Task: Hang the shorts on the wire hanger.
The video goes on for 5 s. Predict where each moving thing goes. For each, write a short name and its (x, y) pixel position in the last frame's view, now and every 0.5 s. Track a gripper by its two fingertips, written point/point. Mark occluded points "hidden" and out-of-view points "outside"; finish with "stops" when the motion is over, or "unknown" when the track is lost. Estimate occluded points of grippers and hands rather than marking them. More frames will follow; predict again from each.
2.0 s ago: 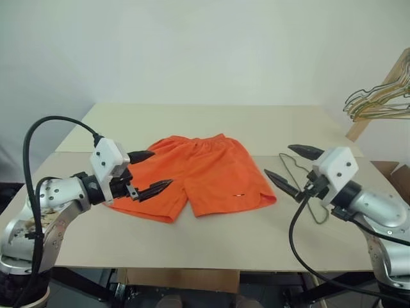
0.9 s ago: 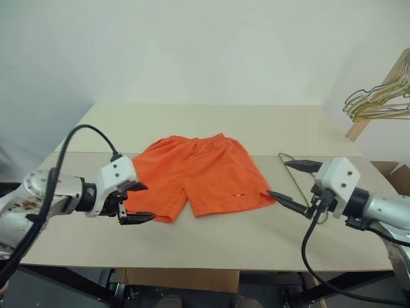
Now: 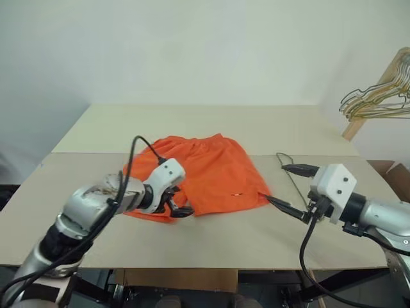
orange shorts: (190, 177) (190, 177) (176, 185) (159, 194) (151, 200) (153, 201) (153, 201) (151, 201) (149, 201) (140, 202) (140, 194)
left gripper: (181, 190)/(195, 210) (197, 205)/(203, 214) (171, 215)/(173, 218) (135, 223)/(136, 227) (117, 224)/(117, 232) (146, 207)/(138, 236) (174, 212)/(171, 237) (182, 229)/(182, 244) (190, 245)/(193, 250) (172, 243)/(174, 246) (156, 231)/(157, 234)
right gripper: (281, 167)/(264, 195) (280, 164)/(261, 193) (280, 165)/(262, 193) (279, 166)/(261, 194) (275, 171)/(259, 199) (264, 188)/(258, 221) (259, 193)/(257, 228) (259, 194)/(257, 230) (259, 196)/(257, 232) (260, 191)/(257, 226) (223, 179)/(224, 206)

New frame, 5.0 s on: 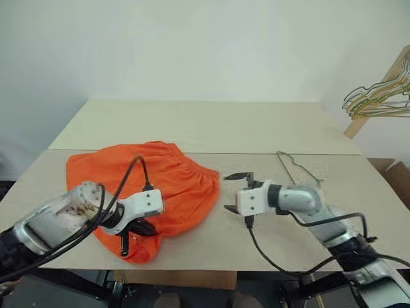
orange shorts: (140, 194) (137, 194) (136, 194) (150, 195) (181, 198) (184, 207) (187, 216) (193, 219) stops
green wire hanger: (309, 183) (309, 183) (309, 183) (307, 182) (299, 180) (298, 180) (299, 181) (300, 182) (300, 182) (300, 182) (295, 183)
left gripper: (156, 231)/(157, 234) (149, 230)/(150, 233) (144, 232)/(145, 235) (145, 232)/(146, 236) (151, 233)/(151, 236) (142, 248)/(142, 252) (136, 244)/(131, 257) (148, 209)/(134, 242) (170, 183)/(165, 215) (192, 157)/(196, 188) (196, 155)/(200, 187)
right gripper: (223, 179)/(224, 206) (216, 177)/(216, 194) (211, 174)/(211, 181) (225, 178)/(226, 182) (260, 193)/(261, 198) (264, 216)/(266, 221) (277, 216)/(278, 230) (293, 208)/(293, 238) (299, 206)/(299, 225) (306, 205)/(306, 211) (312, 201)/(312, 204)

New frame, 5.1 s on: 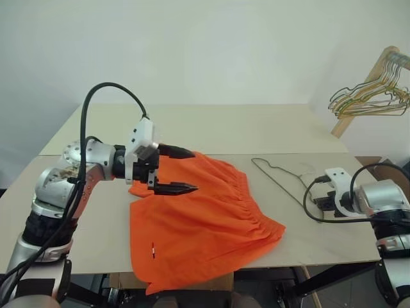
green wire hanger: (294, 184) (295, 147) (273, 130) (254, 131) (238, 133) (238, 135) (234, 155) (240, 159) (240, 161) (252, 167) (299, 179)
left gripper: (196, 156)/(199, 188) (193, 144)/(198, 175) (198, 142)/(204, 165) (201, 153)/(204, 169) (203, 163)/(204, 172) (201, 164)/(201, 167) (193, 165)/(193, 169) (198, 166)/(198, 169) (198, 164)/(197, 171) (196, 153)/(195, 173) (190, 145)/(194, 174)
right gripper: (313, 200)/(314, 203) (316, 174)/(316, 177) (307, 150)/(305, 156) (297, 135)/(296, 139) (290, 123)/(287, 129) (288, 125)/(278, 144) (286, 138)/(275, 170) (276, 160)/(271, 183) (272, 178)/(271, 181) (282, 193)/(281, 195) (312, 224)/(312, 226)

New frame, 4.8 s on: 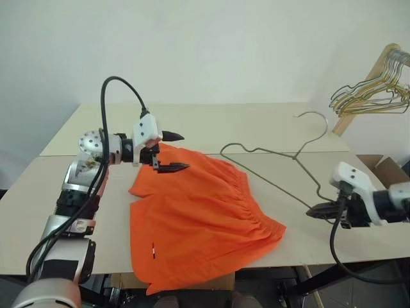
green wire hanger: (287, 169) (318, 194) (311, 217) (313, 219) (315, 222) (314, 223) (303, 219) (291, 216) (277, 210) (268, 204) (264, 198)
left gripper: (185, 139)/(190, 166) (198, 154)/(199, 186) (195, 158)/(196, 190) (194, 159)/(196, 190) (194, 159)/(196, 191) (193, 159)/(194, 191) (187, 155)/(189, 188) (181, 152)/(184, 185) stops
right gripper: (306, 212)/(306, 214) (321, 241)/(321, 244) (320, 264)/(320, 266) (324, 267)/(324, 269) (327, 270)/(327, 272) (327, 272)/(328, 275) (315, 266)/(316, 269) (304, 260)/(304, 262) (287, 254)/(287, 256) (275, 244)/(275, 247) (270, 237)/(270, 239)

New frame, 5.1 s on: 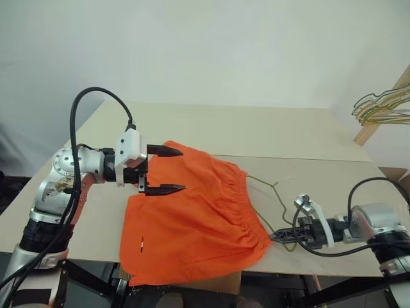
orange shorts: (188, 217) (186, 214) (184, 212) (184, 206) (177, 214) (176, 218) (175, 218) stops
green wire hanger: (263, 197) (255, 192) (250, 189) (241, 167) (229, 169) (224, 172) (222, 173) (219, 171) (217, 170) (215, 163) (216, 156)
left gripper: (184, 154)/(186, 187) (184, 156)/(187, 189) (185, 157)/(187, 190) (183, 144)/(186, 176) (190, 123)/(184, 157) (198, 157)/(188, 183) (188, 171)/(188, 174) (187, 174)/(187, 176) (186, 176)/(186, 178) (186, 174)/(186, 176) (188, 168)/(187, 171)
right gripper: (270, 235)/(270, 238) (261, 230)/(261, 232) (256, 225)/(256, 228) (251, 207)/(251, 209) (256, 199)/(256, 201) (255, 201)/(254, 203) (257, 196)/(256, 198) (277, 198)/(274, 208) (298, 200)/(292, 218) (292, 218)/(282, 238) (254, 216)/(238, 226)

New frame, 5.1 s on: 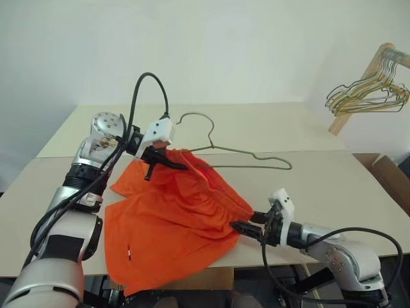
orange shorts: (172, 218) (173, 217) (194, 224) (201, 224) (203, 226) (203, 225) (199, 227) (213, 221) (215, 223) (218, 226) (220, 228)
green wire hanger: (216, 155) (215, 155) (196, 183) (199, 179) (194, 187) (195, 186) (196, 188) (208, 176) (216, 176) (223, 175) (231, 176)
left gripper: (188, 167)/(188, 170) (187, 167)/(186, 169) (169, 189)/(168, 191) (173, 185)/(173, 188) (168, 195)/(167, 197) (171, 193)/(170, 195) (171, 189)/(170, 192) (182, 179)/(181, 181) (185, 171)/(183, 180) (189, 162)/(184, 178) (188, 139)/(184, 168)
right gripper: (247, 216)/(229, 223) (234, 211)/(233, 214) (259, 211)/(259, 214) (265, 210)/(265, 212) (265, 206)/(264, 209) (266, 199)/(264, 204) (271, 187)/(265, 210) (260, 170)/(251, 197) (260, 187)/(252, 204) (259, 199)/(255, 208) (261, 212)/(259, 215)

